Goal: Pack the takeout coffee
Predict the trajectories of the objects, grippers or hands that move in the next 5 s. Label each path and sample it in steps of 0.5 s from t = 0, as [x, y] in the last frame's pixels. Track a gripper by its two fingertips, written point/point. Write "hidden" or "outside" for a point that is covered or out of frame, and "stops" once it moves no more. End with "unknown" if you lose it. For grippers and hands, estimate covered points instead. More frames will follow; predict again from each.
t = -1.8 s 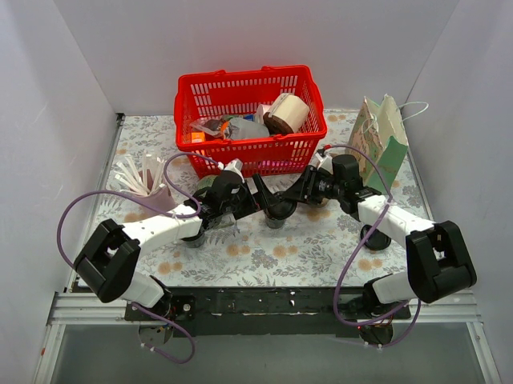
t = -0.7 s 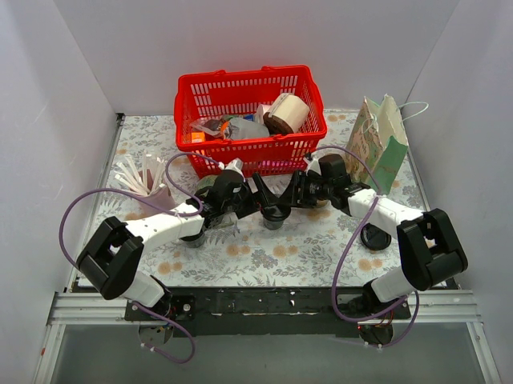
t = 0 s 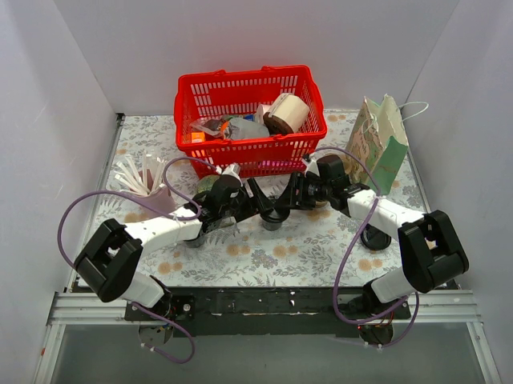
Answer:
robot's left gripper: [257, 211]/[273, 204] [257, 210]/[268, 204] [254, 212]/[264, 206] [255, 212]/[266, 206] [254, 215]/[262, 210] [254, 215]/[261, 211] [253, 215]/[261, 209] [249, 219]/[265, 207] [248, 206]/[266, 195] [252, 210]/[265, 201] [255, 211]/[263, 205]

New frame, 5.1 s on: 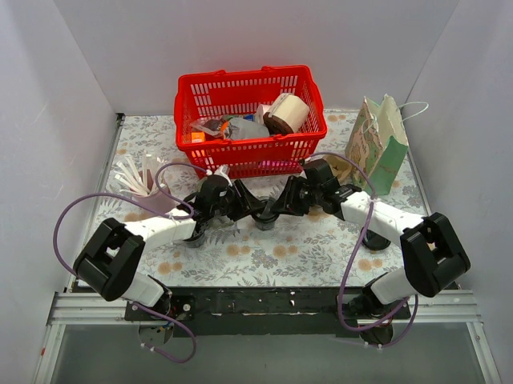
robot's left gripper: [255, 211]/[263, 205] [255, 212]/[264, 206] [255, 212]/[263, 206] [255, 213]/[263, 207] [253, 215]/[261, 209] [252, 222]/[266, 213] stops
robot's right gripper: [272, 209]/[278, 211] [274, 209]/[277, 211] [272, 208]/[275, 210] [272, 210]/[277, 211] [272, 208]/[278, 207] [270, 204]/[278, 202] [267, 207]/[282, 205] [270, 206]/[288, 207] [269, 216]/[281, 220] [268, 218]/[276, 220] [268, 213]/[275, 212]

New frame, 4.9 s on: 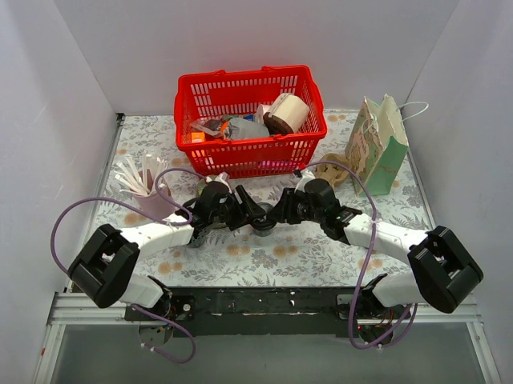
robot's left gripper: [252, 221]/[265, 213] [252, 221]/[264, 213] [249, 223]/[266, 212] [243, 211]/[264, 200] [248, 208]/[266, 199] [249, 215]/[265, 207] [248, 215]/[263, 207] stops
robot's right gripper: [268, 214]/[275, 214] [269, 210]/[275, 207] [266, 207]/[280, 205] [271, 208]/[289, 209] [269, 216]/[283, 222] [265, 217]/[277, 222] [263, 208]/[277, 214] [265, 206]/[277, 211] [267, 206]/[273, 209] stops

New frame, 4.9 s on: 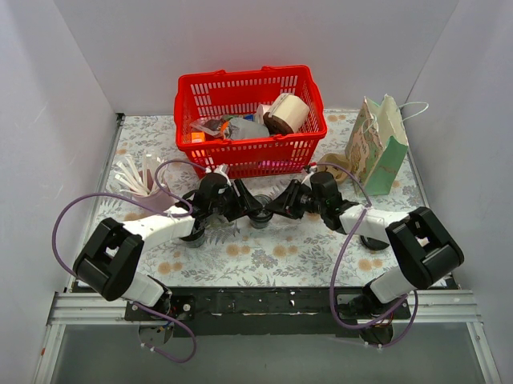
dark coffee cup: [260, 213] [260, 212] [264, 214] [265, 214] [266, 215] [266, 217] [266, 218] [265, 217] [260, 208] [255, 201] [252, 199]
black cup lid: [260, 208] [260, 207] [264, 209] [265, 209] [266, 210] [267, 212] [267, 213] [266, 212] [260, 204] [255, 196] [252, 194]
robot's left gripper: [250, 212]/[261, 206] [250, 211]/[260, 205] [252, 211]/[262, 206] [254, 210]/[264, 206] [255, 211]/[264, 207] [251, 214]/[268, 208] [248, 217]/[269, 209] [250, 214]/[271, 207] [245, 204]/[264, 197] [230, 205]/[252, 197] [227, 205]/[250, 197]
robot's right gripper: [267, 208]/[270, 211] [267, 207]/[271, 209] [267, 203]/[280, 207] [269, 205]/[274, 207] [271, 208]/[273, 209] [272, 208]/[283, 211] [273, 212]/[285, 215] [273, 212]/[280, 214] [271, 206]/[276, 208] [258, 192]/[267, 196] [266, 172]/[284, 175]

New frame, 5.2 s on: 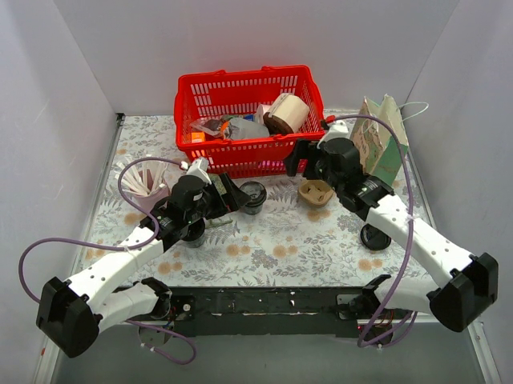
dark coffee cup: [252, 199] [252, 199] [252, 199] [252, 199] hidden hidden hidden [244, 189] stops
black cup lid: [252, 194] [252, 194] [252, 194] [252, 194] hidden hidden hidden [244, 183] stops
brown cardboard cup carrier: [325, 181] [325, 181] [324, 182] [311, 208] [309, 222] [309, 227] [309, 227] [306, 227] [306, 227] [306, 227] [302, 229]
robot's left gripper: [228, 205]/[250, 197] [232, 207]/[254, 200] [237, 208]/[258, 201] [245, 210]/[264, 205] [274, 230]/[295, 226] [278, 222]/[300, 215] [282, 216]/[305, 208] [282, 219]/[304, 211] [282, 217]/[304, 209] [286, 216]/[298, 212] [289, 216]/[294, 214]
robot's right gripper: [285, 160]/[311, 160] [324, 178]/[348, 184] [323, 194]/[335, 197] [319, 220]/[325, 221] [315, 235]/[331, 237] [315, 217]/[332, 219] [311, 206]/[324, 209] [310, 205]/[318, 207] [311, 204]/[321, 206] [308, 204]/[317, 206] [311, 201]/[321, 202]

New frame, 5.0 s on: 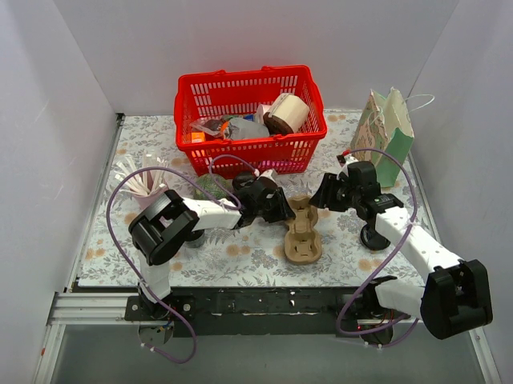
brown cardboard cup carrier: [302, 230] [300, 234] [297, 238] [296, 240] [295, 239] [295, 238] [294, 238] [292, 238] [291, 236] [291, 235] [296, 234]
robot's right gripper: [310, 201]/[321, 202] [309, 202]/[320, 203] [303, 206]/[313, 207] [302, 211]/[311, 210] [309, 210]/[320, 210] [304, 214]/[313, 215] [302, 214]/[312, 215] [299, 213]/[308, 216] [295, 209]/[303, 213] [289, 210]/[298, 212] [293, 211]/[300, 202]

